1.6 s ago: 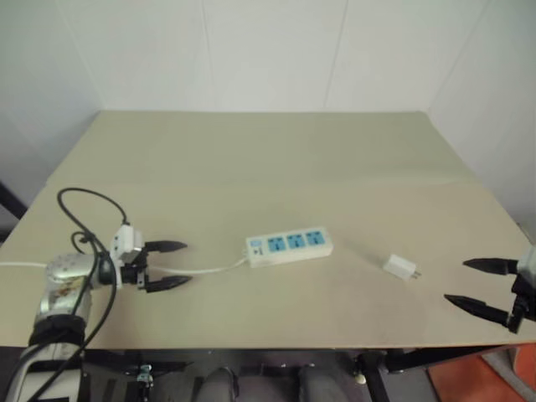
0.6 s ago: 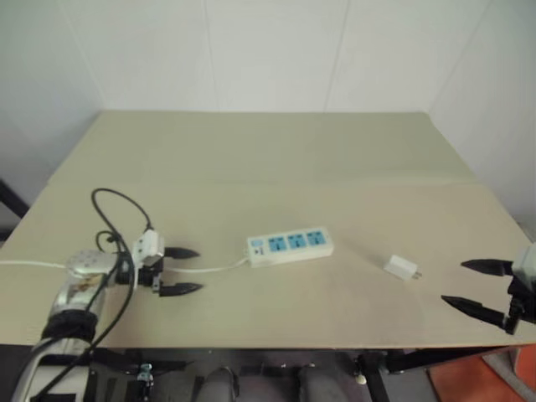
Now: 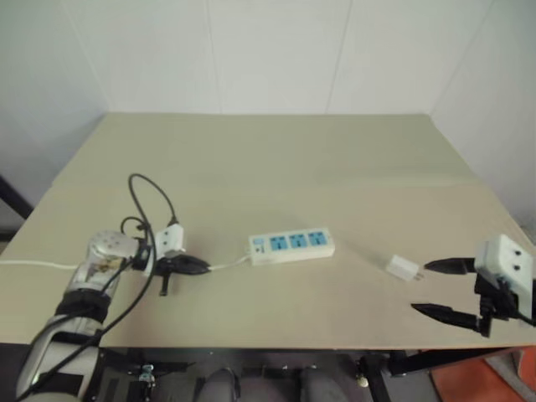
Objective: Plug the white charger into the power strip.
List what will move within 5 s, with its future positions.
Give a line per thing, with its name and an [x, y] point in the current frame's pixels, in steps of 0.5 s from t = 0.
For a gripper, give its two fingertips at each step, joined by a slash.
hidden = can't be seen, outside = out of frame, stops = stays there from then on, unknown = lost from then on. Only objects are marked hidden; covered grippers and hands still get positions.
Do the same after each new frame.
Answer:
white power strip with blue sockets: [290, 247] [291, 252] [293, 257] [294, 260] [294, 260] [296, 263] [299, 280] [301, 281] stops
white charger: [402, 267] [403, 268] [405, 269] [406, 270] [406, 270] [406, 270] [406, 270] [407, 270] [405, 266] [375, 246] [294, 237]
left gripper: [210, 265]/[211, 271] [226, 259]/[230, 276] [242, 253]/[249, 281] [256, 249]/[265, 285] [263, 251]/[273, 283] [265, 255]/[274, 282] [266, 265]/[270, 296] stops
right gripper: [423, 266]/[410, 305] [411, 262]/[398, 300] [399, 259]/[385, 295] [389, 255]/[374, 291] [386, 253]/[371, 288] [389, 247]/[374, 282] [399, 232]/[388, 266] [400, 250]/[386, 278] [396, 255]/[385, 271] [366, 235]/[357, 248] [287, 222]/[282, 232]

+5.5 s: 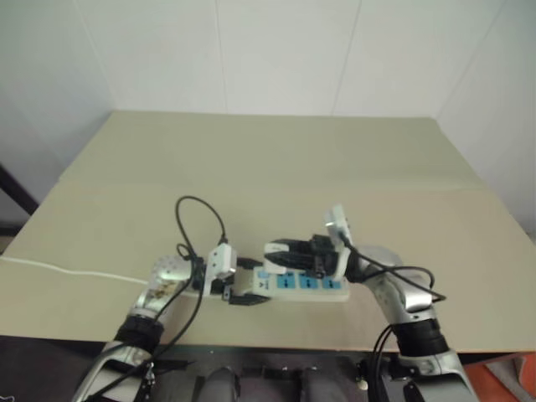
white charger: [276, 259] [280, 261] [284, 263] [285, 263] [287, 264] [286, 267] stops
left gripper: [267, 265]/[271, 298] [267, 265]/[271, 298] [268, 265]/[271, 298] [268, 266]/[271, 299] [268, 266]/[271, 299] [268, 266]/[271, 299] [266, 267]/[269, 300] [265, 268]/[268, 301] [267, 269]/[270, 301] [263, 264]/[264, 300] [236, 258]/[234, 299]
right gripper: [269, 244]/[263, 255] [272, 246]/[268, 259] [276, 248]/[272, 262] [277, 248]/[274, 263] [278, 249]/[275, 263] [279, 254]/[276, 267] [275, 256]/[272, 271] [275, 256]/[272, 273] [276, 254]/[273, 284] [284, 254]/[281, 289] [333, 255]/[332, 293]

